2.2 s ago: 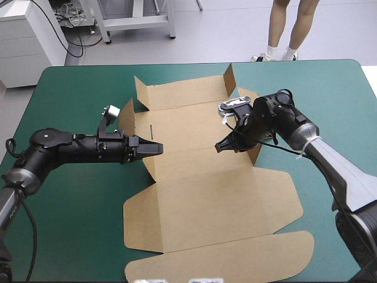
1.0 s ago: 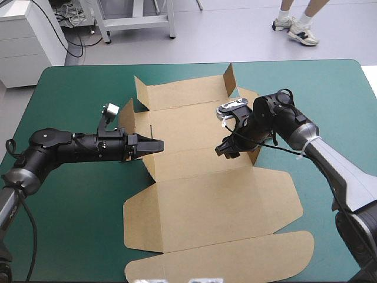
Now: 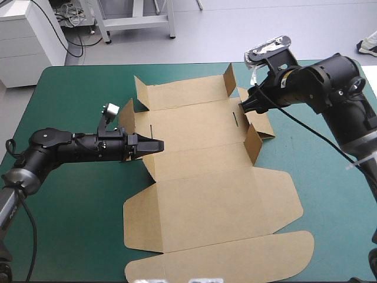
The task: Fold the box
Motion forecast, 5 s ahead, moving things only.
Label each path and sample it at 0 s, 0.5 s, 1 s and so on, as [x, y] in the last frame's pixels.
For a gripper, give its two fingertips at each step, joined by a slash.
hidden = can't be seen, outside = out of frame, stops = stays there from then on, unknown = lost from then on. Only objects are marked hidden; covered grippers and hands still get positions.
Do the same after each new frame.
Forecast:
brown cardboard box: [208, 180] [208, 180] [208, 180] [208, 180] [208, 180] [208, 180] [208, 180] [208, 180] [211, 180] [212, 174] [203, 171]
left gripper: [164, 146]/[162, 149] [164, 146]/[162, 149] [164, 146]/[162, 149] [164, 146]/[162, 149] [164, 146]/[162, 149] [153, 145]/[151, 149] [123, 143]/[121, 148] [93, 142]/[91, 147] [83, 144]/[81, 150] [75, 146]/[73, 153] [74, 150]/[72, 156]
right gripper: [253, 107]/[272, 100] [262, 112]/[282, 105] [270, 122]/[291, 116] [257, 125]/[280, 119] [248, 133]/[272, 129] [246, 141]/[267, 136] [247, 144]/[263, 140] [248, 147]/[259, 144] [250, 142]/[254, 140] [240, 121]/[243, 119] [215, 114]/[217, 111]

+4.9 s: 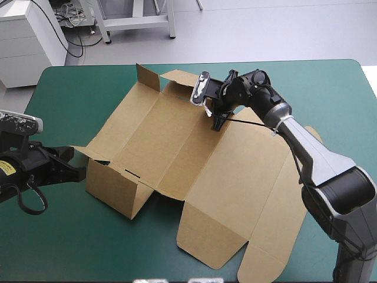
brown cardboard box: [206, 169] [191, 181] [186, 189] [187, 191] stops
left gripper: [74, 150]/[72, 156] [74, 150]/[72, 156] [75, 150]/[73, 156] [76, 150]/[75, 156] [77, 149]/[76, 155] [79, 149]/[77, 156] [89, 151]/[88, 156] [110, 148]/[109, 153] [100, 135]/[100, 139] [81, 131]/[81, 135] [80, 135]/[79, 139]
right gripper: [219, 113]/[220, 110] [196, 121]/[196, 117] [189, 125]/[189, 122] [188, 130]/[188, 123] [190, 134]/[190, 118] [197, 129]/[202, 107] [219, 115]/[229, 96] [258, 105]/[273, 91] [292, 111]/[307, 102] [306, 129]/[320, 122] [311, 145]/[325, 138]

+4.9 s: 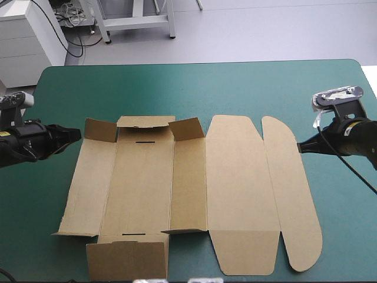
brown cardboard box: [187, 192] [187, 192] [187, 192] [187, 192] [187, 192] [187, 192] [187, 192] [188, 192] [191, 191] [193, 191] [197, 189]
left gripper: [80, 133]/[79, 137] [84, 147]/[82, 151] [64, 154]/[61, 158] [52, 164]/[43, 174] [51, 168]/[45, 182] [66, 167]/[43, 185] [76, 181]/[55, 199] [89, 190]/[74, 207] [101, 198]/[92, 209] [104, 204]/[101, 207] [110, 195]/[107, 198]
right gripper: [312, 145]/[325, 139] [306, 141]/[321, 133] [306, 143]/[320, 133] [304, 139]/[317, 128] [302, 137]/[315, 126] [302, 137]/[315, 126] [302, 137]/[315, 126] [301, 137]/[314, 125] [301, 136]/[313, 123] [300, 134]/[310, 120] [300, 134]/[310, 120]

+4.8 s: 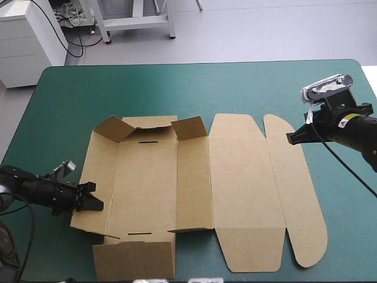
brown cardboard box: [194, 190] [202, 186] [211, 181] [220, 176] [215, 177] [212, 188] [207, 195] stops
left gripper: [104, 206]/[101, 209] [122, 174]/[120, 177] [140, 143]/[139, 146] [159, 111]/[159, 115] [170, 100]/[170, 103] [187, 104]/[186, 108] [180, 120]/[179, 123] [177, 124]/[176, 127] stops
right gripper: [300, 134]/[310, 120] [299, 134]/[310, 120] [299, 134]/[309, 120] [299, 134]/[309, 120] [298, 131]/[307, 116] [297, 130]/[306, 114] [297, 130]/[306, 114] [297, 127]/[305, 111] [293, 112]/[298, 96] [287, 102]/[293, 88] [272, 100]/[296, 96]

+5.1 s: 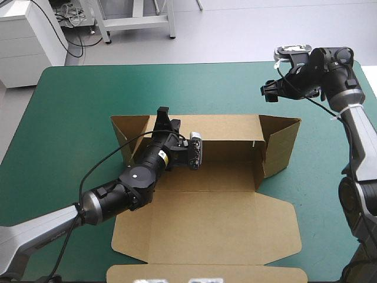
brown cardboard box: [207, 197] [207, 197] [205, 198] [204, 198] [203, 198] [203, 198] [203, 198] [202, 197] [204, 195] [218, 193] [230, 192]
left gripper: [176, 125]/[175, 129] [176, 125]/[175, 129] [176, 125]/[175, 129] [176, 125]/[175, 129] [176, 125]/[175, 129] [176, 125]/[175, 129] [175, 125]/[175, 128] [173, 124]/[173, 127] [173, 123]/[173, 128] [192, 121]/[191, 139] [208, 119]/[207, 148]
right gripper: [269, 100]/[296, 97] [271, 114]/[297, 110] [277, 129]/[301, 122] [274, 147]/[286, 138] [270, 164]/[271, 154] [263, 170]/[260, 164] [252, 168]/[249, 162] [243, 158]/[253, 151] [249, 151]/[253, 148] [259, 145]/[263, 143] [269, 139]/[272, 138]

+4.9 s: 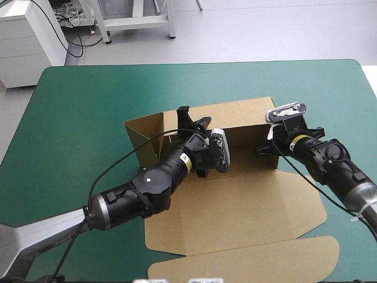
brown cardboard box: [230, 192] [230, 192] [230, 192] [230, 193] [230, 193] [230, 194] [229, 196] [230, 189] [228, 180] [225, 175] [225, 175]
left gripper: [209, 119]/[207, 147] [201, 119]/[201, 149] [193, 119]/[195, 151] [153, 104]/[149, 127] [105, 102]/[97, 115] [87, 112]/[82, 123] [86, 114]/[81, 123] [86, 115]/[80, 124] [86, 115]/[80, 125] [86, 117]/[81, 127] [87, 121]/[82, 130]
right gripper: [269, 139]/[272, 138] [269, 139]/[272, 138] [269, 140]/[273, 138] [270, 140]/[273, 139] [270, 140]/[273, 139] [269, 141]/[272, 140] [266, 143]/[270, 142] [260, 132]/[264, 131] [253, 121]/[261, 119] [249, 111]/[270, 106] [256, 110]/[275, 102]

